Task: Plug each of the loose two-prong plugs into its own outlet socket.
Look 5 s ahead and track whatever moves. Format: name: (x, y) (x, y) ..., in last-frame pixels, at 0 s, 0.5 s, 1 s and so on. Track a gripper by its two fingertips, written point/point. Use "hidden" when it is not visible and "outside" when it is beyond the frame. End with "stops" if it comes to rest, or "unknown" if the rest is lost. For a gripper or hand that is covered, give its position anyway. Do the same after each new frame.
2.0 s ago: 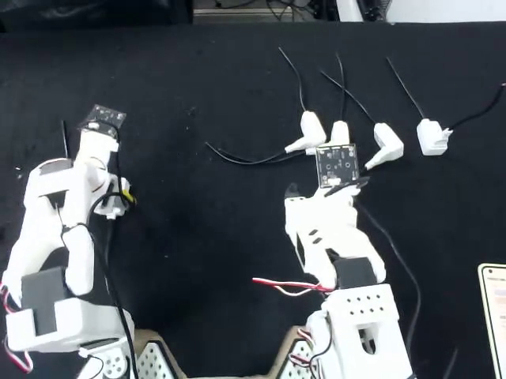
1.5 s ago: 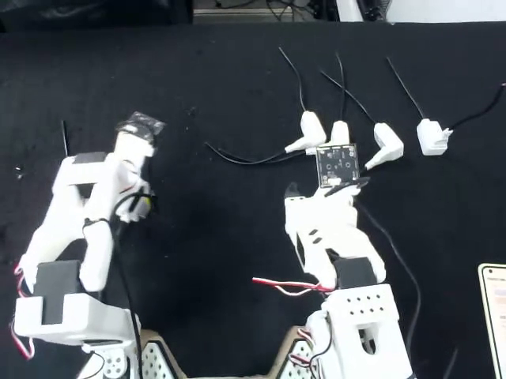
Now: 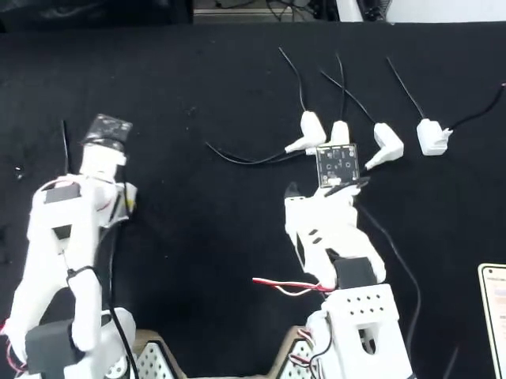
white outlet socket with black cord: (123, 202) (94, 197) (90, 197) (90, 197) (97, 199) (115, 202) (138, 211) (173, 239) (172, 248) (167, 231) (162, 217)
left gripper: (133, 208)/(113, 203) (85, 192)/(70, 195) (94, 188)/(73, 193) (110, 181)/(81, 190) (111, 184)/(88, 190) (129, 199)/(107, 196) (153, 217)/(133, 206) (191, 248)/(174, 229) (189, 258)/(173, 238) (175, 245)/(156, 225) (151, 206)/(132, 204)

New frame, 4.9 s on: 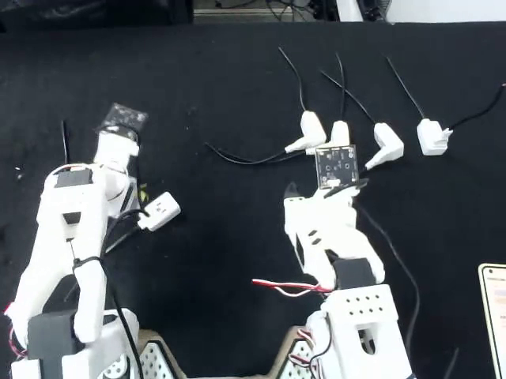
white outlet socket with black cord: (160, 212) (170, 239) (174, 244) (176, 238) (174, 243) (175, 243) (178, 240) (188, 227) (188, 229) (189, 235) (190, 244)
left gripper: (145, 202)/(126, 201) (173, 220)/(155, 216) (187, 226)/(170, 221) (184, 224)/(168, 220) (179, 219)/(161, 215) (175, 234)/(161, 223) (171, 238)/(160, 225) (169, 206)/(156, 206) (157, 201)/(143, 203) (139, 214)/(126, 213) (131, 221)/(108, 220)

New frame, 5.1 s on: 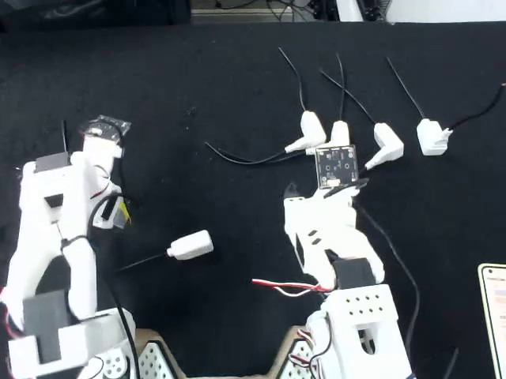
white outlet socket with black cord: (191, 246) (191, 246) (192, 233) (187, 227) (187, 227) (187, 227) (187, 227) (187, 227) hidden hidden (187, 227)
white two-prong plug with black cord: hidden (71, 209) (71, 209) hidden (71, 209) (72, 209) (72, 204) (98, 207) (176, 232) (210, 239) (209, 239)
left gripper: (130, 223)/(104, 221) (177, 250)/(164, 231) (188, 234)/(179, 221) (144, 204)/(120, 198) (94, 197)/(60, 200) (93, 200)/(62, 205) (89, 196)/(65, 198) (113, 205)/(96, 200) (199, 233)/(183, 220) (250, 250)/(223, 227) (174, 220)/(150, 213)
right gripper: (293, 184)/(326, 188) (300, 184)/(333, 189) (301, 184)/(334, 189) (301, 184)/(334, 189) (300, 184)/(333, 189) (296, 184)/(330, 189) (296, 184)/(330, 189) (312, 187)/(344, 192) (350, 194)/(380, 199) (366, 200)/(395, 205) (300, 227)/(326, 212)

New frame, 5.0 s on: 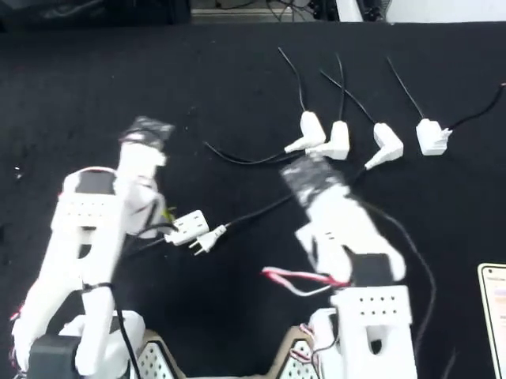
white two-prong plug with black cord: (209, 239) (209, 239) hidden (208, 239) (209, 243) (233, 277) (234, 283) hidden hidden (224, 272) hidden
left gripper: (174, 220)/(150, 213) (162, 232)/(128, 229) (130, 218)/(93, 230) (118, 217)/(81, 232) stops
right gripper: (300, 227)/(326, 212) (244, 242)/(261, 220) (222, 260)/(222, 234) (217, 252)/(211, 229) (215, 249)/(212, 235) (237, 285)/(236, 269) (234, 289)/(234, 274) (224, 283)/(227, 267) (218, 278)/(222, 263) (221, 277)/(226, 262) (217, 261)/(225, 247)

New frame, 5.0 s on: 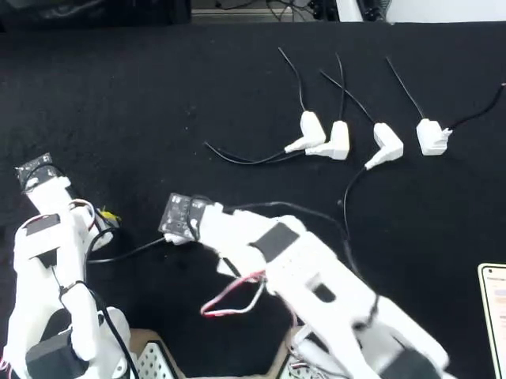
left gripper: (120, 219)/(83, 232) (136, 207)/(90, 215) (151, 197)/(104, 205) (168, 207)/(125, 209) (174, 207)/(129, 207) (175, 206)/(130, 206) (176, 206)/(131, 206) (178, 208)/(133, 207) (168, 208)/(123, 209) (149, 207)/(103, 213) (130, 205)/(84, 216)
right gripper: (217, 261)/(225, 247) (191, 241)/(201, 230) (175, 229)/(187, 219) (173, 239)/(183, 227) (175, 245)/(184, 233) (176, 246)/(185, 235) (176, 247)/(186, 235) (178, 248)/(187, 236) (184, 244)/(193, 232) (193, 236)/(203, 224) (202, 229)/(213, 217)

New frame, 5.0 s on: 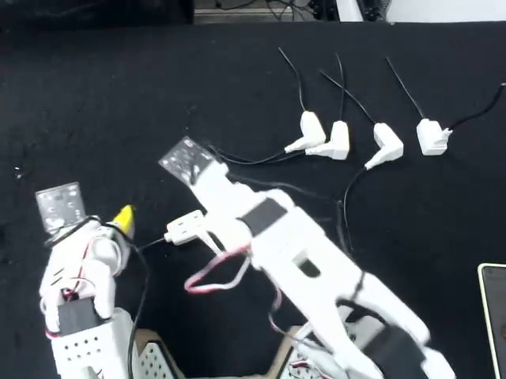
white outlet socket with black cord: (187, 227) (187, 227) (187, 227) (187, 227) (187, 227) (188, 227) (189, 227) (190, 228) (197, 220) (235, 177) (273, 134)
left gripper: (130, 205)/(84, 216) (123, 216)/(79, 226) (123, 216)/(79, 226) (123, 216)/(79, 226) (123, 216)/(79, 226) (118, 217)/(75, 227) (113, 217)/(71, 229) (109, 218)/(67, 231) stops
right gripper: (202, 229)/(213, 217) (191, 217)/(202, 206) (187, 218)/(198, 208) (186, 218)/(197, 208) (185, 219)/(196, 209) (186, 221)/(195, 211) (187, 225)/(194, 213) (187, 229)/(193, 215) (195, 224)/(200, 211) (232, 181)/(241, 172) (269, 138)/(282, 133)

